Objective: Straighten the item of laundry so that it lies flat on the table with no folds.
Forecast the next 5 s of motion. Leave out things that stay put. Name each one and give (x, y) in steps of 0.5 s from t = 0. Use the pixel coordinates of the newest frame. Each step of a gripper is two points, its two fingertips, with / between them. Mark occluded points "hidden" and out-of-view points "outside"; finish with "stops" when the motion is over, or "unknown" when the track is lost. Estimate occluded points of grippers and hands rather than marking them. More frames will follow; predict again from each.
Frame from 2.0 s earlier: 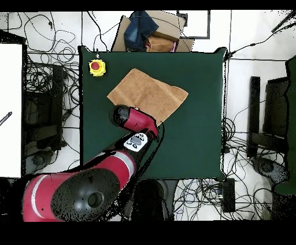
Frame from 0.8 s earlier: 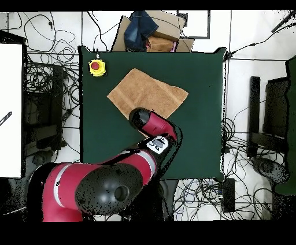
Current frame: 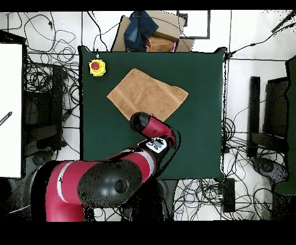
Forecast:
robot gripper: (145, 125)/(154, 131) (140, 126)/(148, 132) (138, 127)/(147, 132) (139, 127)/(148, 132) (140, 127)/(148, 131) (142, 127)/(147, 130) (143, 127)/(146, 129) (142, 127)/(144, 128) (140, 127)/(142, 128) (136, 126)/(138, 127) (135, 125)/(137, 126)

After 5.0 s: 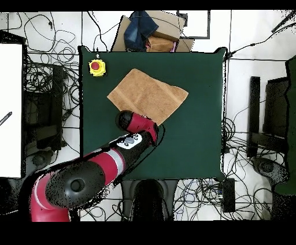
robot gripper: (135, 125)/(137, 126) (132, 124)/(139, 127) (132, 124)/(141, 128) (136, 127)/(145, 133) (137, 128)/(146, 134) (135, 128)/(144, 134) (136, 128)/(145, 134) (135, 128)/(144, 133) (133, 129)/(142, 134) stops

